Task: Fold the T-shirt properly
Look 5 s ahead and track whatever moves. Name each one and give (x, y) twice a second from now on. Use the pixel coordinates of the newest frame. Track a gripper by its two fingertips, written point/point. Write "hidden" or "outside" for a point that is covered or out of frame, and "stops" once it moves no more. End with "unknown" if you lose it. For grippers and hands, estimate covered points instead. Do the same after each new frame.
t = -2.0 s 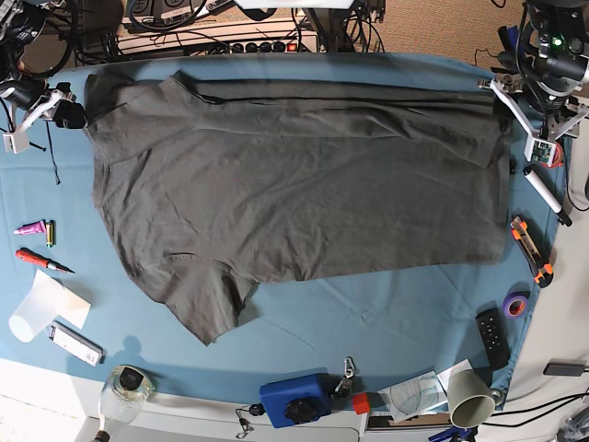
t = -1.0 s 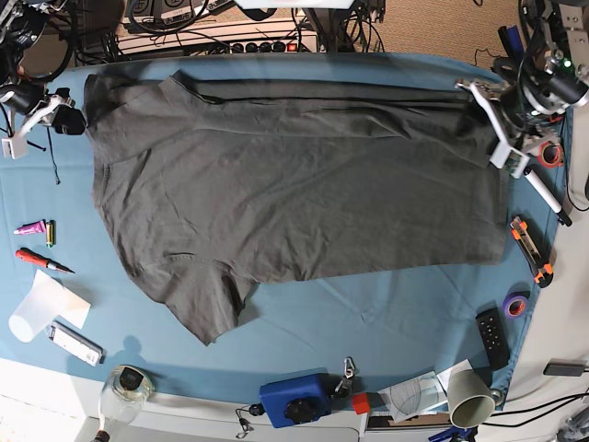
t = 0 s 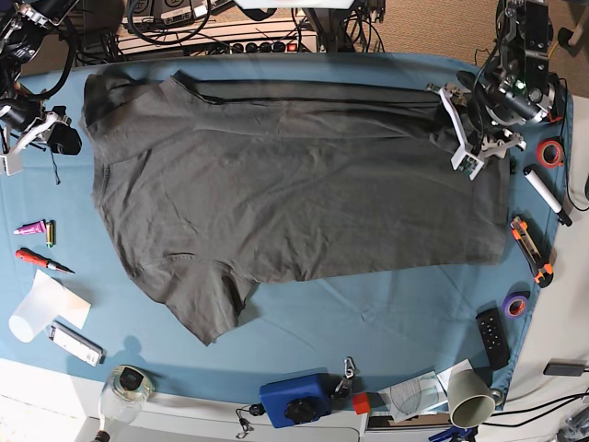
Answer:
robot's left gripper: (461, 148)/(435, 133) (452, 147)/(451, 146) (453, 157)/(452, 156) (454, 185)/(453, 185) (471, 190)/(447, 179) (493, 207)/(467, 197) (513, 252)/(487, 248) (499, 253)/(476, 251) (498, 251)/(475, 250) (485, 289)/(462, 287) (481, 273)/(459, 271)
robot's right gripper: (81, 141)/(73, 141) (81, 139)/(72, 139) (81, 139)/(72, 139) (81, 139)/(72, 139) (80, 139)/(72, 139) (78, 148)/(70, 148) (66, 176)/(57, 175) (62, 177)/(53, 175) (87, 207)/(79, 206) (109, 271)/(102, 268) (128, 257)/(120, 254)

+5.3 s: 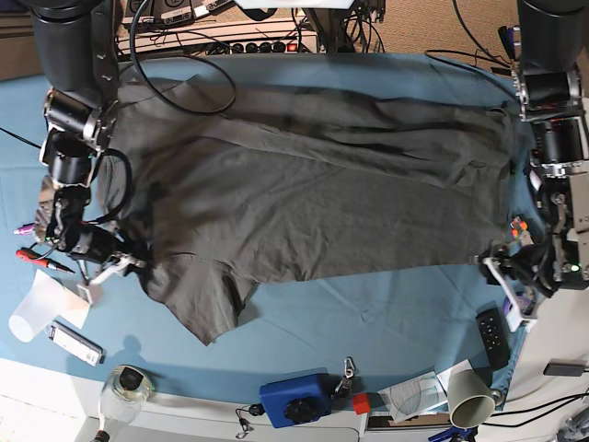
dark grey T-shirt: (283, 191) (283, 189) (289, 184) (296, 178) stops
robot's left gripper: (500, 275)/(478, 272) (535, 276)/(513, 275) (534, 277)/(512, 275) (534, 277)/(512, 275) (534, 277)/(512, 276) (533, 277)/(511, 276) (533, 277)/(511, 275) (513, 254)/(492, 250) (504, 266)/(483, 265) (507, 248)/(487, 248) (493, 255)/(473, 255)
robot's right gripper: (153, 253)/(145, 250) (159, 231)/(158, 231) (146, 227)/(145, 227) (152, 166)/(150, 166) (152, 183)/(139, 187) (135, 262)/(123, 258) (170, 244)/(161, 240) (183, 244)/(174, 240) stops

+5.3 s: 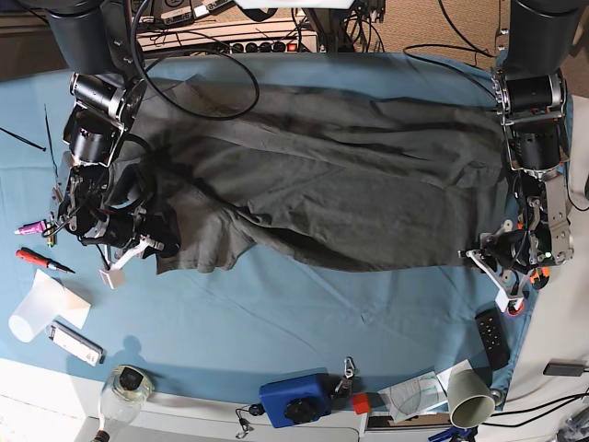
dark grey T-shirt: (296, 175) (291, 180) (286, 186) (286, 183) (289, 176) (288, 166) (288, 159) (289, 154) (288, 143) (285, 139) (283, 137)
robot's left gripper: (476, 258)/(469, 258) (483, 256)/(482, 256) (472, 253)/(471, 253) (480, 258)/(479, 258) (494, 252)/(493, 252) (482, 239)/(481, 238) (481, 222)/(480, 221) (496, 222)/(495, 222) (489, 197)/(488, 196) (488, 184)/(487, 184) (494, 165)/(476, 158)
robot's right gripper: (179, 237)/(178, 237) (174, 269)/(173, 269) (161, 297)/(160, 297) (162, 299)/(161, 299) (165, 266)/(164, 266) (157, 245)/(156, 245) (121, 231)/(120, 231) (116, 211)/(116, 211) (110, 170)/(109, 170) (105, 149)/(104, 150) (105, 147)/(100, 147)

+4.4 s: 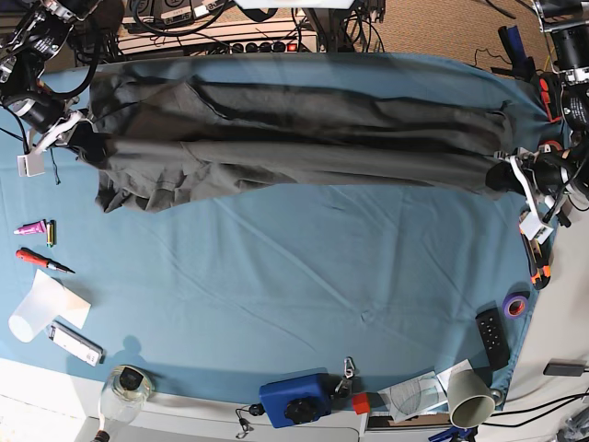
dark grey T-shirt: (285, 139) (284, 138) (283, 137) (283, 137) (286, 138) (284, 138) (286, 138) (296, 145) (282, 144) (266, 142) (252, 140)
robot's left gripper: (488, 189)/(487, 188) (487, 162)/(477, 157) (511, 185)/(489, 177) (496, 156)/(473, 151) (510, 156)/(487, 156) (460, 145)/(456, 145) (471, 154)/(467, 153) (492, 188)/(488, 186) (447, 194)/(443, 192) (378, 173)/(374, 169) (311, 158)/(308, 152)

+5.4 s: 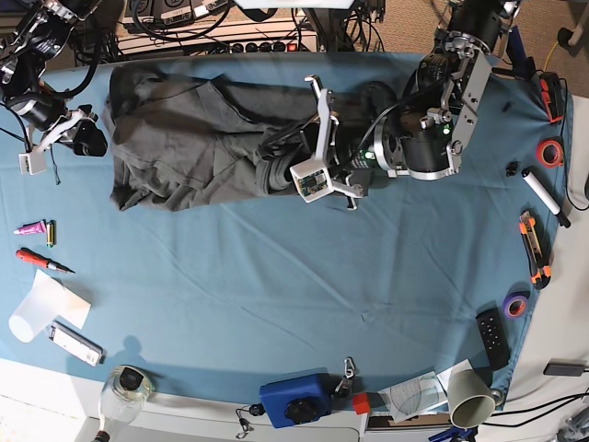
dark grey T-shirt: (241, 139) (239, 139) (237, 139) (237, 139) (237, 139) (237, 139) (237, 139) (237, 139) (237, 139) (240, 142) (207, 157)
robot's left gripper: (269, 155)/(267, 149) (264, 168)/(255, 145) (283, 166)/(271, 143) (383, 178)/(383, 178) (383, 165)/(383, 164) (380, 142)/(380, 141) (378, 140)/(378, 139) (378, 140)/(378, 139) (378, 141)/(378, 140) (377, 141)/(377, 140) (373, 141)/(373, 140)
robot's right gripper: (107, 143)/(97, 144) (107, 143)/(97, 143) (107, 143)/(97, 143) (108, 146)/(98, 147) (107, 151)/(97, 151) (110, 149)/(94, 150) (118, 151)/(106, 148) (131, 141)/(120, 138) (138, 133)/(126, 130) (159, 134)/(157, 134) (118, 178)/(116, 177)

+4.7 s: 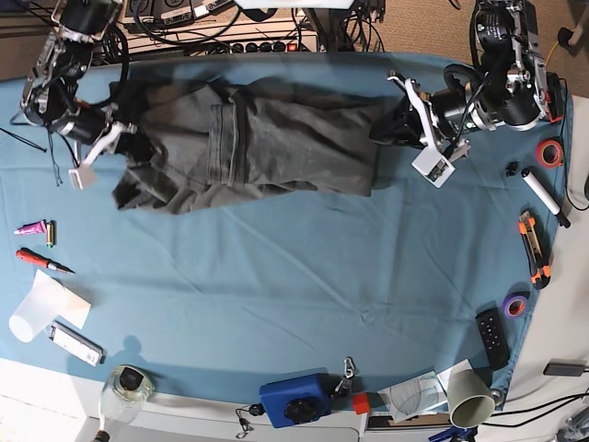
dark grey T-shirt: (241, 144) (184, 166) (183, 172) (196, 174) (215, 171) (223, 169) (227, 166) (227, 165) stops
robot's left gripper: (373, 141)/(372, 141) (373, 141)/(373, 140) (373, 139)/(373, 138) (393, 126)/(393, 126) (417, 113)/(416, 112) (405, 105)/(404, 105) (387, 81)/(387, 80) (385, 81)/(384, 80) (384, 72)/(384, 71) stops
robot's right gripper: (156, 139)/(154, 139) (98, 194)/(96, 194) (104, 217)/(102, 217) (137, 221)/(135, 222) (185, 183)/(184, 184) (193, 160)/(191, 162) (244, 138)/(242, 140) (282, 159)/(274, 168) (260, 226)/(251, 234) (145, 188)/(133, 193) (133, 152)/(114, 162)

